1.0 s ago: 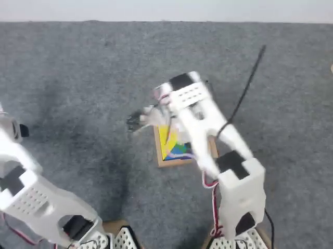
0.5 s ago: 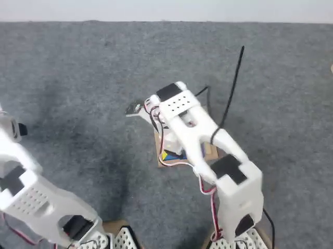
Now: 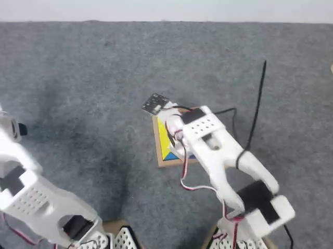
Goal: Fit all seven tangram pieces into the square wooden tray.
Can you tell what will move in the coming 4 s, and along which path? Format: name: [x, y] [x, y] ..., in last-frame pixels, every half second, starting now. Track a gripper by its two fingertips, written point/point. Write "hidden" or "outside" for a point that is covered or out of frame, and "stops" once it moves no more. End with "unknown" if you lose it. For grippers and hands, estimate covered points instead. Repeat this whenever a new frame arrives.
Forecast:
left gripper: [26, 133]/[25, 127] [26, 133]/[25, 127] [28, 132]/[27, 126] [28, 132]/[27, 126] [28, 132]/[27, 126] [58, 140]/[59, 136] [89, 148]/[92, 147] [114, 154]/[119, 155] [118, 154]/[122, 156]
right gripper: [178, 131]/[183, 127] [187, 131]/[192, 128] [191, 140]/[196, 136] [193, 140]/[197, 136] [199, 132]/[203, 129] [212, 143]/[217, 141] [226, 155]/[231, 153] [241, 164]/[246, 163] [258, 165]/[263, 165]

